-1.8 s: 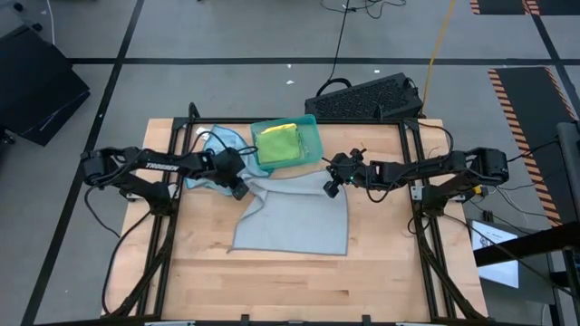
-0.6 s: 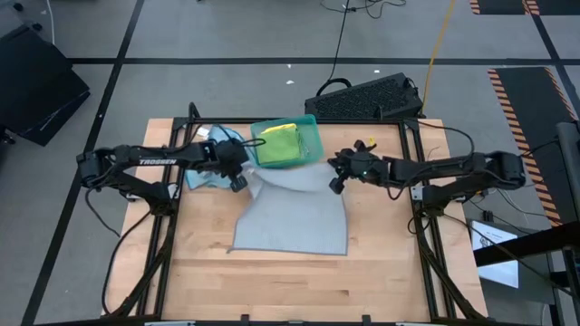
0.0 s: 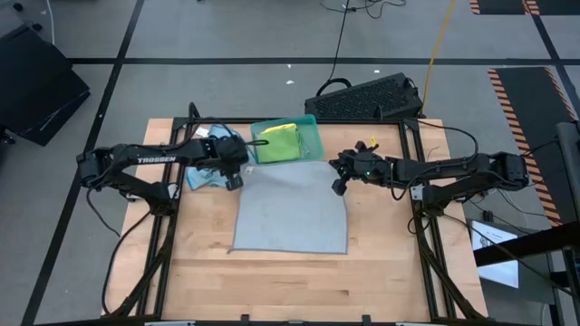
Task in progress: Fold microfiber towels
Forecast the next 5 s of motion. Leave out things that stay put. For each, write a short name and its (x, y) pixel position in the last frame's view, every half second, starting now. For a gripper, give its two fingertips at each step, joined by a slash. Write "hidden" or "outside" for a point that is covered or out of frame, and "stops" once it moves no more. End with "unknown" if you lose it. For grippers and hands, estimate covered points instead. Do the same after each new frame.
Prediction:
grey microfiber towel: (291, 208) (291, 208) (291, 208) (291, 207) (291, 209) (291, 213) (292, 218) (293, 224) stops
robot's left gripper: (239, 165)/(239, 167) (243, 163)/(244, 168) (246, 166)/(247, 170) (248, 167)/(248, 167) (246, 169)/(246, 169) (246, 190)/(246, 191) (242, 205)/(242, 206) (242, 221)/(242, 221) (241, 225)/(241, 225) stops
robot's right gripper: (329, 162)/(329, 162) (328, 164)/(328, 164) (328, 164)/(328, 164) (328, 164)/(328, 164) (328, 164)/(328, 164) (326, 187)/(326, 186) (331, 204)/(331, 204) (335, 220)/(335, 220) (337, 229)/(337, 229) (337, 242)/(337, 242) (338, 251)/(338, 251)

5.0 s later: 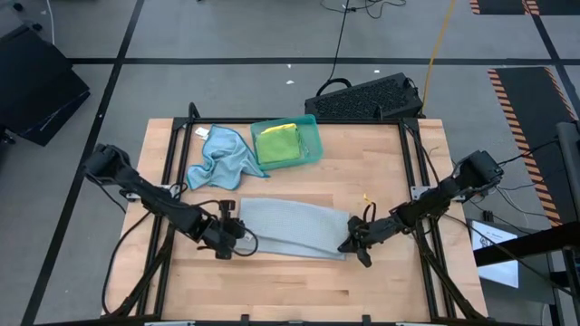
robot's left gripper: (242, 229)/(242, 229) (241, 231)/(241, 231) (241, 229)/(241, 235) (249, 228)/(249, 237) (248, 229)/(248, 237) (245, 231)/(245, 244) (242, 237)/(242, 238) (238, 240)/(238, 241) (243, 241)/(242, 250) (251, 221)/(253, 228) (242, 220)/(244, 227)
robot's right gripper: (338, 251)/(338, 251) (339, 252)/(338, 251) (342, 261)/(341, 253) (344, 261)/(343, 257) (335, 261)/(335, 261) (335, 271)/(335, 271) (330, 259)/(330, 259) (329, 256)/(329, 256) (323, 237)/(323, 237) (308, 227)/(308, 227) (308, 229)/(308, 229)

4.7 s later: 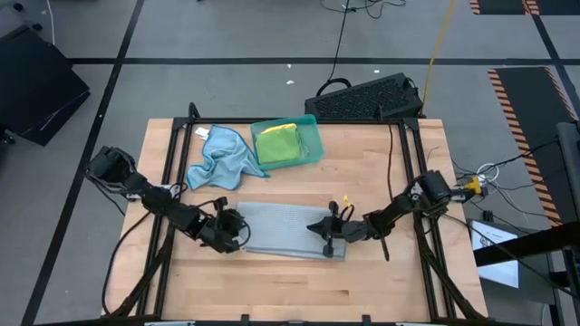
robot's left gripper: (244, 219)/(245, 225) (250, 216)/(252, 223) (241, 204)/(244, 210) (245, 206)/(248, 213) (237, 200)/(241, 215) (236, 201)/(238, 211) (238, 205)/(238, 206) (249, 204)/(249, 204) (252, 210)/(252, 210) (253, 213)/(253, 214) (234, 216)/(241, 228)
robot's right gripper: (307, 227)/(307, 227) (305, 225)/(305, 225) (312, 216)/(312, 216) (312, 220)/(312, 220) (309, 213)/(309, 213) (307, 216)/(307, 216) (293, 211)/(293, 211) (263, 208)/(265, 200) (253, 216)/(253, 207) (252, 214)/(252, 213) (255, 211)/(255, 211)

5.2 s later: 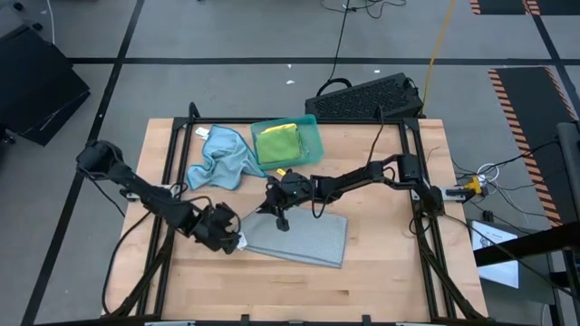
grey microfiber towel: (292, 235) (292, 235) (293, 235) (295, 232) (286, 233) (272, 230) (274, 226) (275, 210) (276, 208) (277, 213) (277, 216)
robot's left gripper: (232, 224)/(241, 236) (234, 237)/(240, 243) (234, 240)/(235, 241) (239, 225)/(239, 226) (248, 219)/(247, 219) (235, 193)/(235, 194) (241, 191)/(241, 191) (254, 163)/(255, 163) (245, 167)/(245, 167) (246, 188)/(246, 188) (250, 204)/(250, 204)
robot's right gripper: (256, 211)/(256, 211) (255, 211)/(255, 211) (255, 209)/(255, 209) (265, 206)/(265, 206) (278, 207)/(278, 207) (278, 221)/(278, 220) (281, 203)/(281, 203) (297, 177)/(297, 177) (289, 172)/(289, 172) (286, 198)/(286, 198) (293, 209)/(293, 208)

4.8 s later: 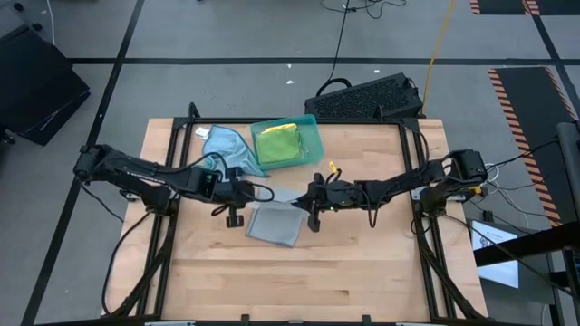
robot's left gripper: (248, 199)/(248, 199) (248, 203)/(248, 203) (250, 211)/(250, 211) (248, 213)/(248, 214) (246, 217)/(246, 228) (259, 225)/(257, 235) (255, 223)/(255, 227) (256, 223)/(256, 227) (266, 192)/(267, 196) (267, 189)/(268, 192) (265, 187)/(267, 190)
robot's right gripper: (291, 203)/(291, 203) (289, 219)/(289, 218) (288, 234)/(288, 234) (290, 243)/(290, 241) (290, 245)/(290, 239) (286, 249)/(285, 245) (282, 237)/(282, 237) (275, 238)/(275, 238) (275, 210)/(275, 210) (280, 204)/(280, 204) (279, 202)/(279, 202)

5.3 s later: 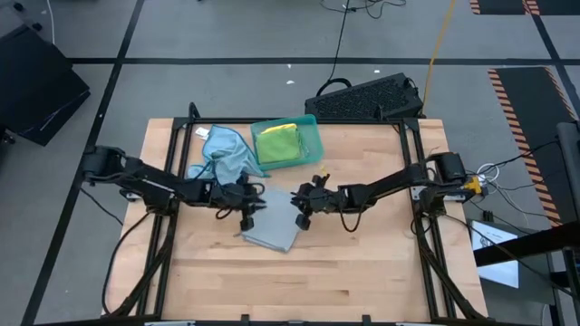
grey microfiber towel: (274, 219) (272, 237) (272, 244) (272, 244) (272, 244) (270, 241) (269, 237) (270, 231) (272, 225) (270, 231) (268, 239)
robot's left gripper: (265, 203)/(266, 207) (258, 237)/(258, 240) (260, 235)/(260, 239) (248, 211)/(253, 225) (246, 216)/(251, 229) (248, 224)/(248, 225) (250, 212)/(250, 213) (250, 211)/(250, 211) (257, 200)/(257, 201) (253, 219)/(253, 219) (249, 233)/(249, 234)
robot's right gripper: (290, 201)/(291, 199) (295, 210)/(301, 203) (295, 218)/(302, 209) (288, 219)/(294, 209) (289, 221)/(294, 212) (290, 217)/(292, 213) (287, 213)/(290, 203) (288, 216)/(289, 212) (291, 201)/(291, 201) (287, 215)/(287, 215) (285, 234)/(285, 234)

